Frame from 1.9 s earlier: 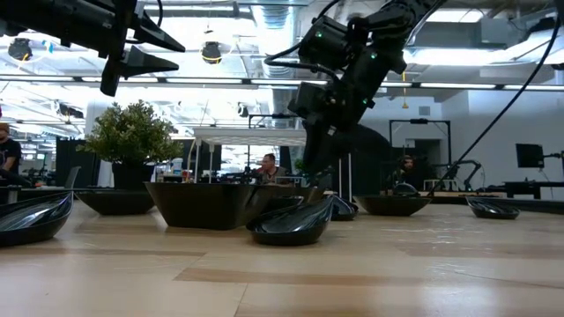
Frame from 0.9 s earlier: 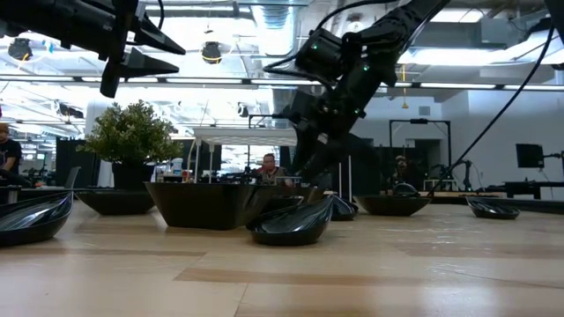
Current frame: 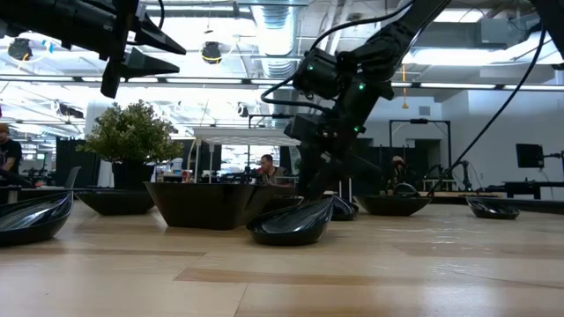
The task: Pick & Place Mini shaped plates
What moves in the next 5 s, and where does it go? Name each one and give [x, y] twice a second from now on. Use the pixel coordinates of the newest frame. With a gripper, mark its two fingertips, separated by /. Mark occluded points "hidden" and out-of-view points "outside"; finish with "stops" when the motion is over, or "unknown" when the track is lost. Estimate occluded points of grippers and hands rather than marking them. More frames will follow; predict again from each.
black square mini bowl: [295, 198] [295, 198] [295, 198] [295, 188] [288, 130] [286, 64] [317, 59] [328, 97] [327, 108] [329, 116] [328, 121]
robot's left gripper: [179, 78]/[184, 63] [179, 78]/[184, 63] [179, 78]/[184, 63] [179, 78]/[184, 63] [179, 77]/[185, 61] [179, 75]/[185, 60] [179, 74]/[185, 59] [182, 68]/[187, 51] stops
robot's right gripper: [306, 201]/[298, 194] [306, 200]/[300, 194] [304, 197]/[303, 196] [300, 190]/[299, 190] [287, 124]/[287, 124] [286, 51]/[286, 51] [313, 42]/[313, 42] [329, 98]/[329, 98] [329, 106]/[329, 105] [331, 107]/[328, 104] [332, 97]/[330, 93]

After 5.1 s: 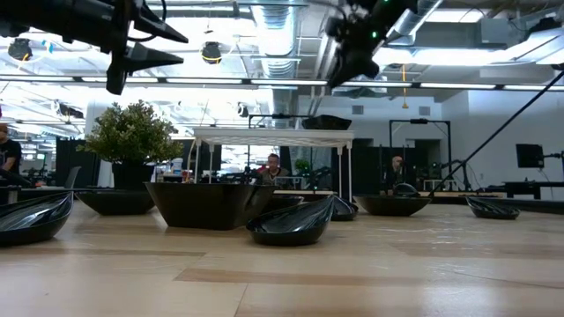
robot's left gripper: [182, 70]/[187, 53] [177, 90]/[181, 72] [179, 68]/[180, 45] [154, 3]/outside [145, 1]/outside outside outside [107, 0]/outside [107, 8]/outside stops
robot's right gripper: [331, 88]/[330, 84] [320, 48]/[320, 50] outside/[284, 1] outside outside outside/[296, 7] [204, 73]/[214, 85] [201, 57]/[205, 67] [181, 85]/[193, 102] [175, 129]/[194, 140] [178, 181]/[194, 183]

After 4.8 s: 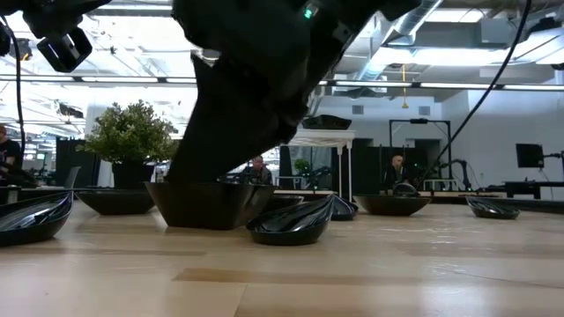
black square mini bowl: [211, 205] [211, 205] [200, 197] [184, 161] [208, 87] [255, 66] [299, 74] [323, 98] [331, 87] [337, 55] [328, 93]
robot's left gripper: [107, 8]/outside [107, 8]/outside [107, 8]/outside [107, 8]/outside [107, 7]/outside [126, 22]/outside [172, 50]/[170, 28] [180, 66]/[182, 48] stops
robot's right gripper: [174, 168]/[192, 175] [202, 198]/[215, 199] [199, 193]/[203, 193] [209, 158]/[209, 158] [224, 66]/[224, 66] [263, 44]/[263, 44] [314, 76]/[314, 76] [333, 93]/[333, 93] [343, 88]/[343, 88] [347, 59]/[347, 59] [335, 97]/[334, 96]

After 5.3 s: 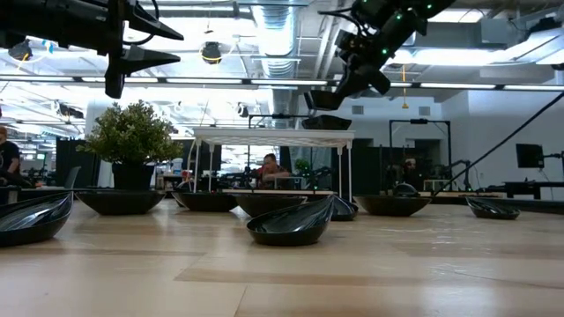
black square mini bowl: [323, 100] [324, 119] stops
robot's left gripper: [179, 67]/[182, 48] [179, 66]/[182, 48] [180, 63]/[182, 43] [178, 31]/[173, 5] outside outside [163, 5]/outside [175, 22]/outside [188, 39]/[185, 19] [196, 37]/[192, 18] [195, 36]/[192, 17]
robot's right gripper: [333, 100]/[333, 100] [335, 102]/[334, 100] [331, 92]/[331, 90] [313, 45]/[312, 47] [340, 41]/[340, 48] [324, 51]/[329, 57] [381, 138]/[385, 139] [395, 130]/[399, 129] [372, 116]/[374, 118] [366, 127]/[368, 130] [367, 135]/[371, 141]

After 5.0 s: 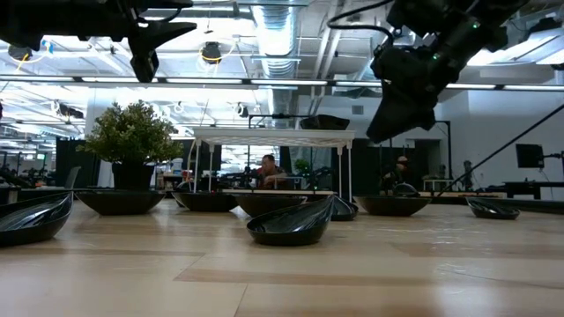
black oval mini dish: [392, 205] [392, 205] [392, 205] [392, 205] [390, 205] [390, 204] [386, 199] [364, 177] [341, 150] [334, 138] [360, 166]
robot's right gripper: [367, 136]/[372, 142] [395, 163]/[401, 166] [396, 174]/[402, 179] [391, 206]/[399, 210] [398, 205]/[404, 212] [403, 209]/[408, 213] [392, 199]/[392, 199] [371, 176]/[371, 176] [350, 151]/[350, 151] [336, 137]/[336, 138] [377, 167]/[377, 167]

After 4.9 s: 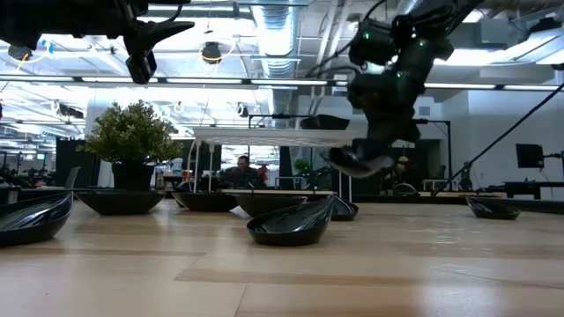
black oval mini dish: [357, 162] [374, 184] [377, 196] [381, 203] [381, 203] [381, 203] [381, 203] [381, 203] [381, 203] [381, 203] [384, 200]
robot's right gripper: [366, 161]/[366, 161] [386, 187]/[387, 187] [382, 184]/[385, 185] [382, 183]/[388, 186] [382, 184]/[391, 188] [383, 183]/[390, 188] [383, 184]/[390, 188] [400, 187]/[404, 190] [390, 193]/[393, 196] [392, 203]/[396, 207] [393, 204]/[393, 205]

